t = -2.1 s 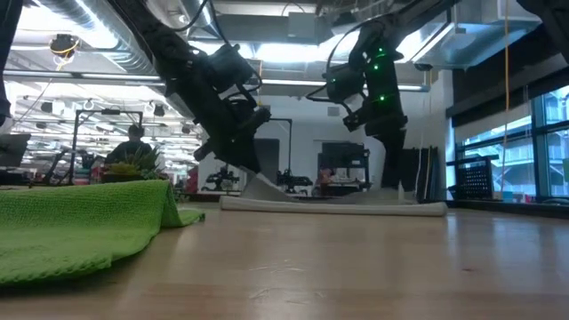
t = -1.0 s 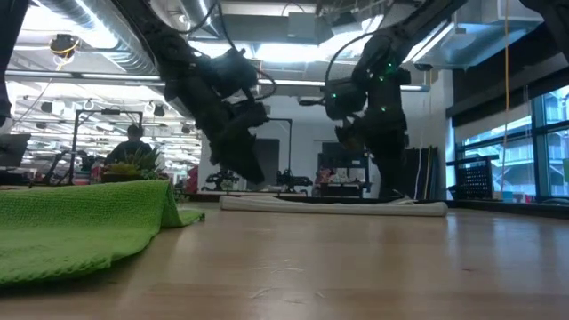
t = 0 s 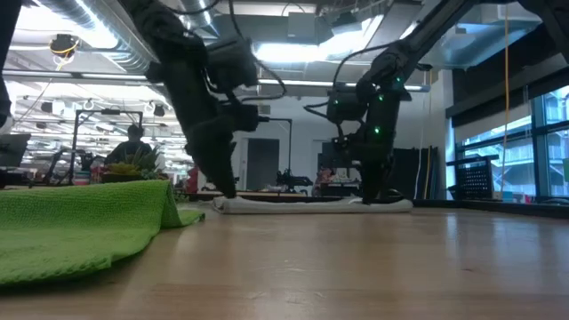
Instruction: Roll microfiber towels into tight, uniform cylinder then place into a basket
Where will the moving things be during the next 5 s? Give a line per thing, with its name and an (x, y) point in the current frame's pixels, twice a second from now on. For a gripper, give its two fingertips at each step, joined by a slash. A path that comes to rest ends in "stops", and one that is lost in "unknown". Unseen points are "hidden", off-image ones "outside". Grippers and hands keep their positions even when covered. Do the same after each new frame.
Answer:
light gray microfiber towel: (313, 205) (308, 206) (302, 207) (297, 208) (293, 208) (292, 209) (293, 211) (293, 211) (293, 211) (295, 213) (299, 214)
robot's left gripper: (232, 196)/(234, 196) (232, 185)/(236, 186) (228, 209)/(231, 210) (235, 199)/(239, 199) (231, 191)/(235, 192) (228, 211)/(231, 211) (238, 190)/(240, 189) (248, 193)/(249, 193) (249, 212)/(250, 212) (251, 214)/(251, 213) (262, 190)/(264, 189)
robot's right gripper: (364, 202)/(367, 202) (374, 192)/(376, 193) (366, 207)/(369, 207) (357, 197)/(361, 196) (372, 201)/(375, 203) (359, 203)/(362, 203) (357, 182)/(360, 183) (368, 191)/(370, 196) (362, 199)/(364, 202) (349, 194)/(352, 194) (369, 202)/(370, 204)

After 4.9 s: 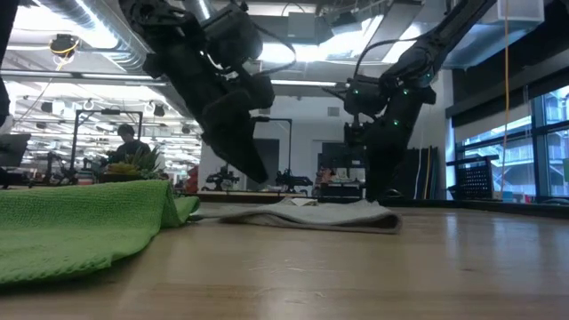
light gray microfiber towel: (298, 214) (301, 215) (314, 216) (311, 215) (311, 215) (311, 215) (310, 215) (305, 215) (300, 215) (311, 197) (310, 197)
robot's left gripper: (263, 181)/(265, 179) (263, 216)/(265, 215) (263, 217)/(266, 215) (259, 186)/(261, 184) (262, 121)/(264, 116) (260, 81)/(260, 74) stops
robot's right gripper: (367, 198)/(368, 200) (358, 199)/(359, 200) (350, 209)/(351, 209) (356, 167)/(352, 169) (407, 129)/(386, 138) (431, 199)/(401, 200) (425, 209)/(396, 207) (424, 246)/(396, 241) (394, 231)/(392, 231) (351, 176)/(351, 176) (339, 175)/(339, 175)

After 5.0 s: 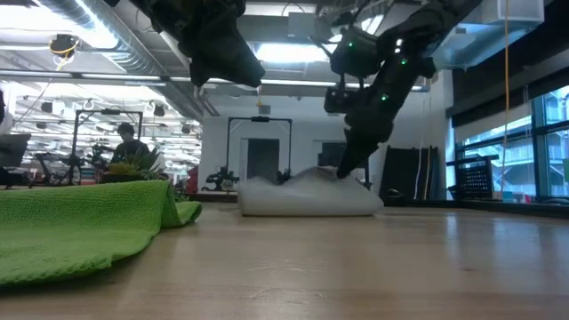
robot's left gripper: (259, 83)/(262, 75) (259, 83)/(262, 75) (259, 83)/(262, 75) (262, 107)/(265, 101) (262, 125)/(266, 120) (254, 131)/(256, 128) (243, 141)/(243, 139) stops
robot's right gripper: (339, 175)/(339, 175) (346, 177)/(346, 177) (347, 180)/(351, 179) (355, 166)/(359, 173) (343, 192)/(347, 193) (370, 218)/(372, 222) (371, 170)/(364, 176) (378, 198)/(364, 195) (389, 232)/(377, 226) (380, 226)/(380, 226) (355, 180)/(355, 181)

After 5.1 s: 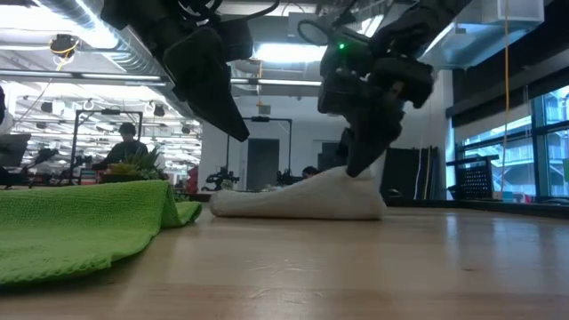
light gray microfiber towel: (310, 198) (309, 198) (310, 197) (315, 198) (316, 198) (318, 199) (322, 201) (334, 198) (346, 195) (370, 203) (373, 204)
robot's left gripper: (245, 139)/(246, 136) (245, 139)/(245, 137) (244, 140)/(245, 137) (244, 140)/(245, 137) (244, 140)/(244, 137) (243, 139)/(243, 136) (242, 139)/(242, 136) (236, 135)/(235, 131) (236, 134)/(234, 131) (234, 134)/(232, 130) (251, 138)/(251, 137)
robot's right gripper: (350, 174)/(349, 174) (342, 179)/(342, 180) (340, 179)/(341, 180) (353, 175)/(353, 176) (343, 179)/(343, 179) (346, 186)/(346, 186) (361, 186)/(362, 187) (367, 174)/(367, 174) (356, 163)/(356, 163) (398, 202)/(399, 202) (408, 215)/(409, 215)

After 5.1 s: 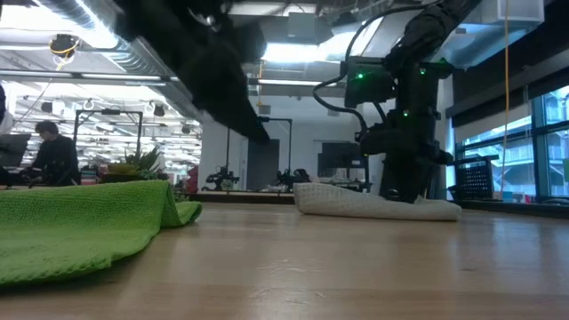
light gray microfiber towel: (373, 204) (373, 204) (371, 204) (359, 202) (347, 199) (339, 199) (341, 205) stops
robot's left gripper: (267, 143)/(267, 142) (300, 172)/(302, 172) (299, 184)/(301, 184) (296, 200)/(298, 200) (280, 175)/(280, 175) (283, 159)/(283, 158) (281, 204)/(281, 204) (280, 208)/(280, 208) stops
robot's right gripper: (408, 215)/(408, 215) (408, 216)/(408, 216) (405, 216)/(405, 216) (403, 216)/(403, 216) (383, 213)/(383, 213) (374, 211)/(374, 211) (372, 209)/(372, 210) (373, 208)/(373, 209) (372, 208)/(374, 210) (376, 191)/(377, 194) (380, 143)/(379, 146)

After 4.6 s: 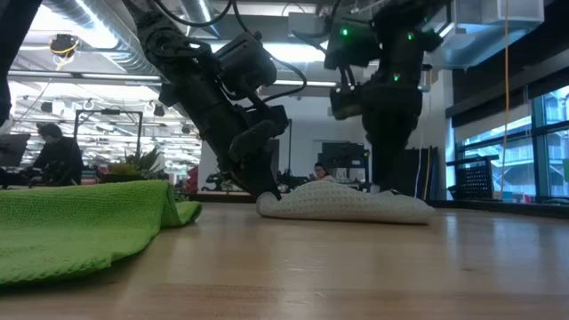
light gray microfiber towel: (344, 205) (344, 205) (344, 205) (346, 204) (349, 203) (372, 199) (384, 204) (390, 209) stops
robot's left gripper: (279, 208)/(279, 208) (277, 210)/(277, 210) (277, 210)/(277, 210) (278, 210)/(278, 210) (281, 198)/(281, 198) (294, 182)/(294, 182) (316, 177)/(316, 177) (315, 212)/(315, 212) stops
robot's right gripper: (376, 182)/(377, 184) (392, 155)/(390, 158) (385, 195)/(385, 196) (386, 200)/(384, 204) (394, 182)/(394, 183) (440, 188)/(440, 188) (445, 191)/(445, 191) (450, 205)/(450, 205) (452, 200)/(458, 202) (440, 151)/(436, 156) (443, 203)/(430, 201)

